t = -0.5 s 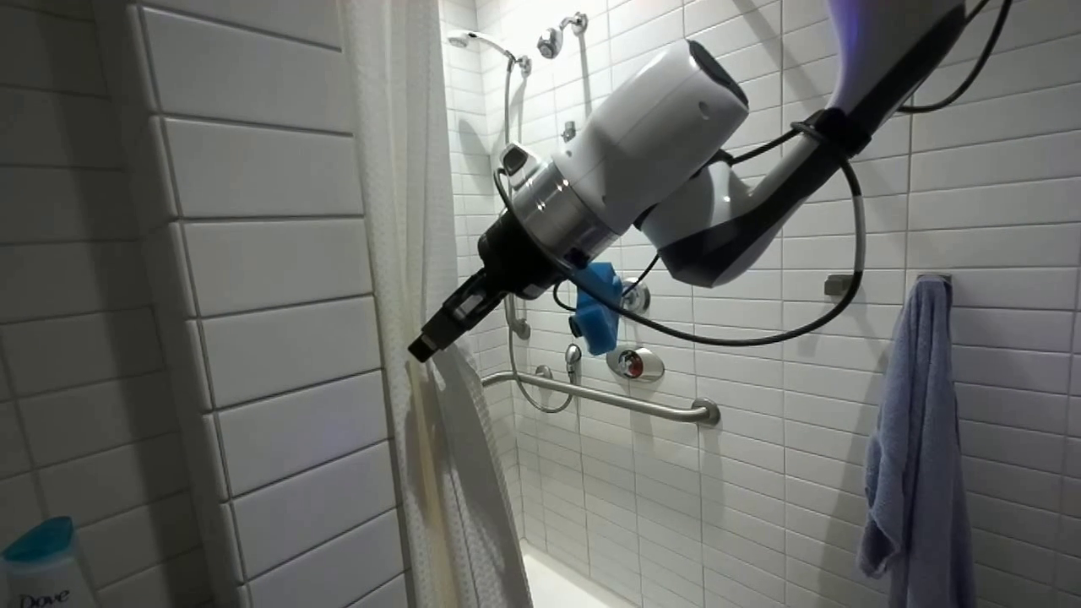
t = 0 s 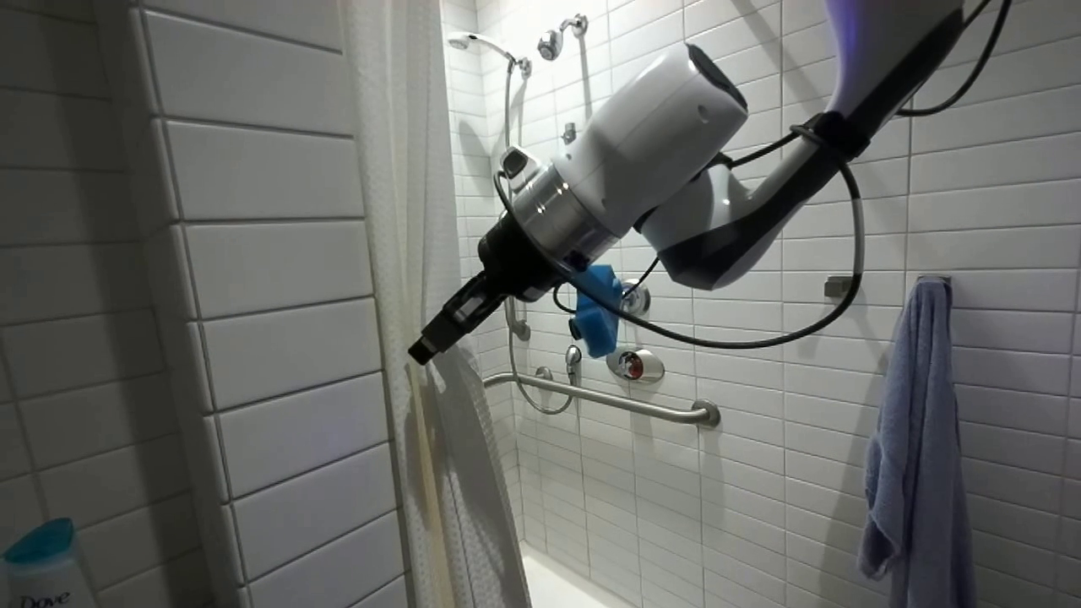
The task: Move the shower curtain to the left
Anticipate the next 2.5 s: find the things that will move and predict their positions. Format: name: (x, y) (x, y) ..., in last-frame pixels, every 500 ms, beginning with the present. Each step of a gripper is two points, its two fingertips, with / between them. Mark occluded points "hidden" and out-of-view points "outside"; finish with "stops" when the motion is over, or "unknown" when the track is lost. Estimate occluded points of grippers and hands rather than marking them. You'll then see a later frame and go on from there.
gripper: (427, 343)/(414, 355) (440, 317)/(411, 347) (442, 285)/(406, 321) stops

